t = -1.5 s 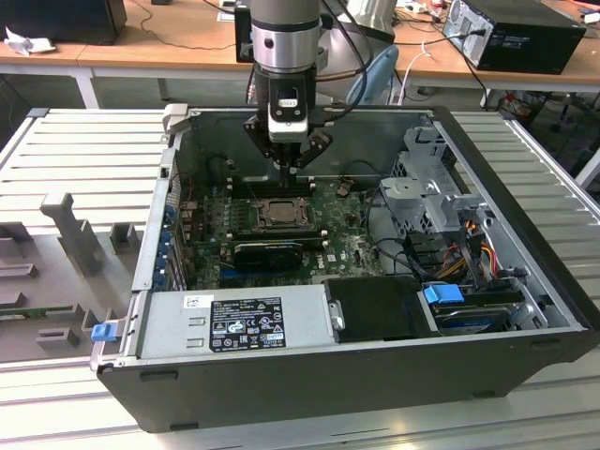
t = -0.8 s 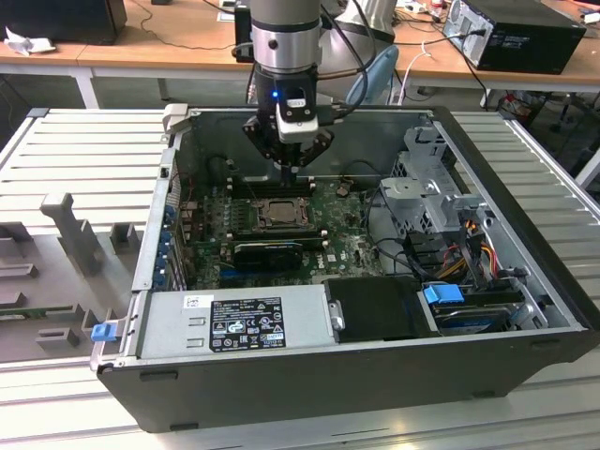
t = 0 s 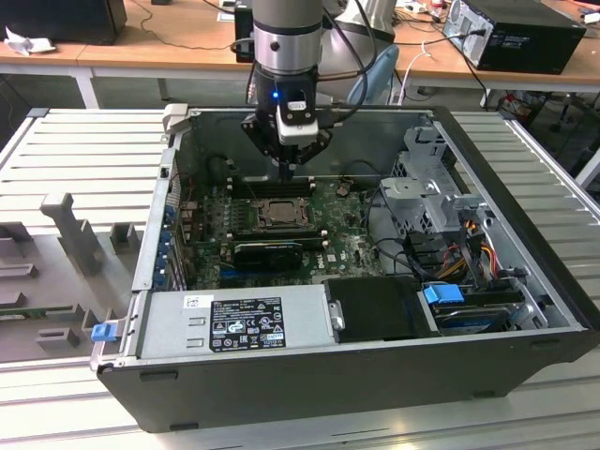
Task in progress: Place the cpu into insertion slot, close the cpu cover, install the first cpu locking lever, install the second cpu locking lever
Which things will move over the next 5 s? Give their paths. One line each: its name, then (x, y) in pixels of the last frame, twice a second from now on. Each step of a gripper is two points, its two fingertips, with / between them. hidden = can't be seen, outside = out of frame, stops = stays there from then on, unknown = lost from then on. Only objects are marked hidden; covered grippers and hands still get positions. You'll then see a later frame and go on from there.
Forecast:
gripper: (286, 183)/(285, 183) (282, 181)/(282, 180) (282, 181)/(281, 181) (281, 181)/(281, 181) (280, 182)/(280, 182) (274, 182)/(273, 182) (272, 182)/(272, 182) (270, 182)/(270, 182) (253, 183)/(253, 183) (234, 185)/(234, 185) (233, 181)/(233, 181)

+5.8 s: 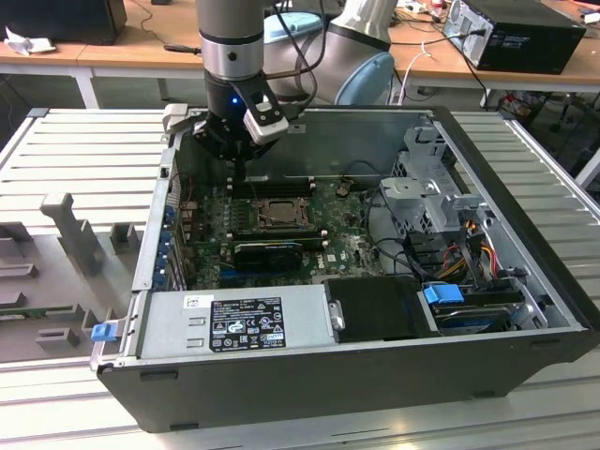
thin metal CPU locking lever: (253, 188) (254, 188) (254, 188) (255, 188) (255, 188) (256, 188) (257, 188) (258, 188) (258, 188) (263, 188) (274, 191)
gripper: (240, 180)/(240, 180) (242, 180)/(242, 180) (244, 180)/(243, 180) (245, 180)/(244, 180) (246, 180)/(245, 180) (247, 180)/(246, 180) (248, 180)/(247, 180) (249, 180)/(249, 180) (252, 180)/(251, 180) stops

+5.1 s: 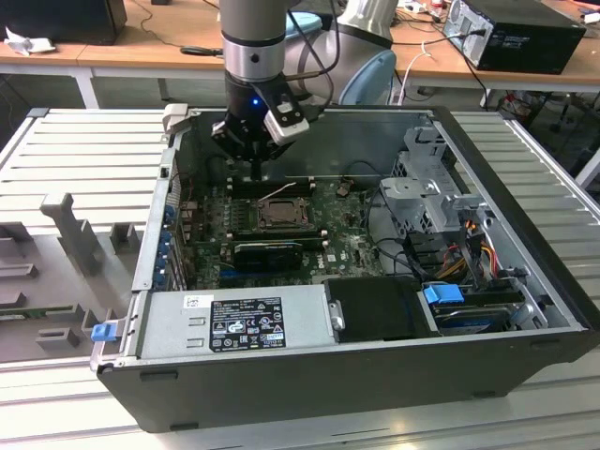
gripper: (256, 180)/(256, 180) (258, 180)/(257, 180) (259, 180)/(258, 180) (260, 181)/(259, 181) (262, 180)/(262, 180) (266, 175)/(265, 175) (273, 180)/(273, 180) (273, 181)/(273, 181) (277, 182)/(277, 182) (283, 184)/(282, 184) (283, 185)/(283, 185)

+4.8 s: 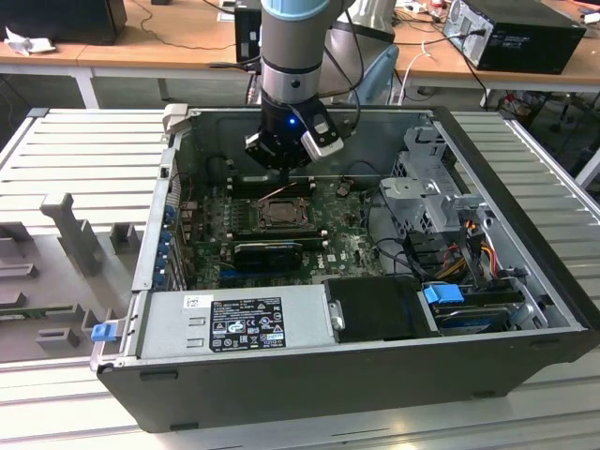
gripper: (283, 185)/(282, 185) (283, 186)/(283, 186) (283, 186)/(282, 186) (285, 187)/(284, 187) (287, 189)/(287, 189) (289, 191)/(288, 191) (289, 194)/(289, 194) (289, 196)/(289, 196) stops

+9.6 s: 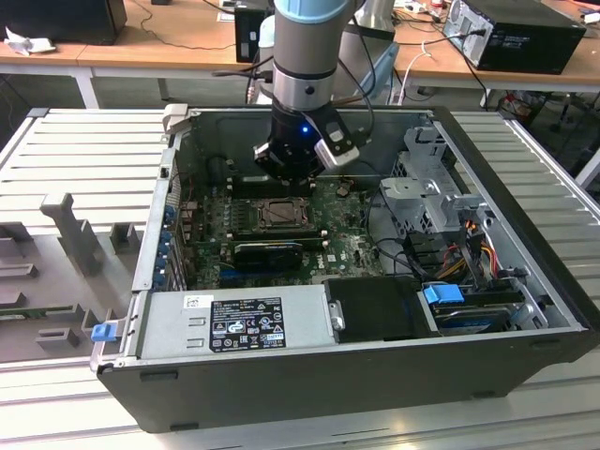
gripper: (292, 197)/(292, 197) (293, 199)/(292, 199) (293, 198)/(292, 198) (293, 192)/(293, 193) (294, 196)/(294, 196) (295, 200)/(294, 200) (295, 204)/(295, 204) (296, 207)/(295, 207) (296, 210)/(296, 210) (297, 213)/(296, 213) (297, 220)/(297, 220)

